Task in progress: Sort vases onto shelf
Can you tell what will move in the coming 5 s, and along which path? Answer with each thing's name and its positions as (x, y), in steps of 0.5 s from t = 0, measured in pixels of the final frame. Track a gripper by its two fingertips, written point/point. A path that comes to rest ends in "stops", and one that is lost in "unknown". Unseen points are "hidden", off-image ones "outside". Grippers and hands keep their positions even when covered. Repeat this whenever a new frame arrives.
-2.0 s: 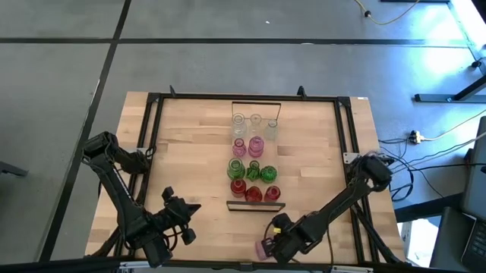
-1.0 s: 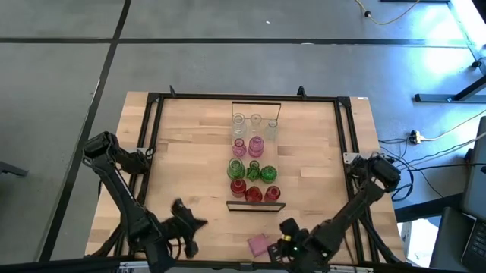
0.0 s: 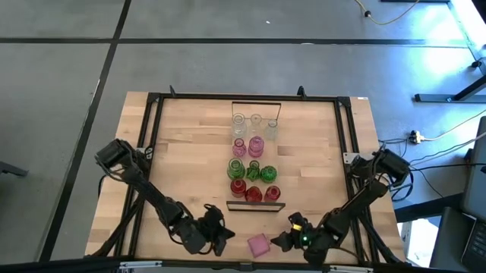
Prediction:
flat pink glass vase: (260, 245) (258, 246) (257, 247) (255, 249) (255, 250) (254, 251) (254, 251) (257, 249) (262, 247) (274, 250) (299, 226)
robot's left gripper: (234, 234)/(234, 234) (241, 238)/(241, 238) (241, 239)/(241, 239) (240, 242)/(240, 242) (243, 250)/(243, 250) (245, 251)/(245, 251) (246, 249)/(246, 249) (246, 247)/(246, 247) (241, 236)/(241, 236) (240, 239)/(240, 239) (234, 241)/(234, 241)
robot's right gripper: (271, 240)/(277, 238) (264, 240)/(270, 238) (264, 243)/(269, 242) (263, 248)/(267, 247) (258, 249)/(263, 249) (258, 249)/(261, 249) (257, 248)/(257, 248) (258, 248)/(258, 248) (267, 246)/(267, 246) (277, 258)/(277, 258) (304, 249)/(304, 249)

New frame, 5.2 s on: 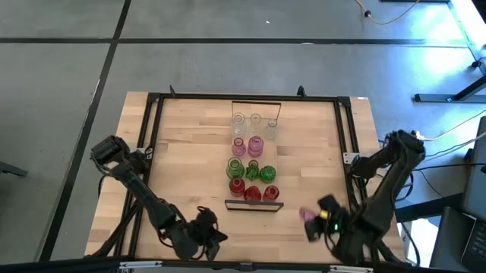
flat pink glass vase: (308, 216) (305, 159) (285, 143) (275, 147) (270, 150) stops
robot's left gripper: (228, 238)/(228, 238) (213, 216)/(213, 216) (204, 202)/(204, 202) (190, 183)/(190, 183) (188, 185)/(188, 185) stops
robot's right gripper: (307, 223)/(307, 223) (303, 163)/(303, 163) (281, 140)/(281, 140) (270, 146)/(270, 146) (266, 148)/(267, 148) stops

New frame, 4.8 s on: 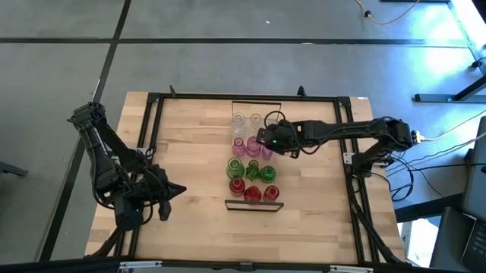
robot's left gripper: (187, 189)/(187, 189) (186, 189)/(186, 189) (183, 174)/(183, 174) (180, 132)/(180, 132) (202, 123)/(202, 123) (187, 121)/(187, 121) (178, 128)/(178, 128) (190, 142)/(190, 142) (192, 147)/(192, 147) stops
robot's right gripper: (265, 145)/(268, 146) (272, 142)/(275, 143) (295, 121)/(296, 121) (326, 115)/(326, 115) (334, 121)/(334, 121) (352, 114)/(352, 114) (334, 129)/(334, 129) (322, 137)/(322, 137) (309, 155)/(309, 155) (309, 151)/(309, 151) (309, 151)/(309, 151)

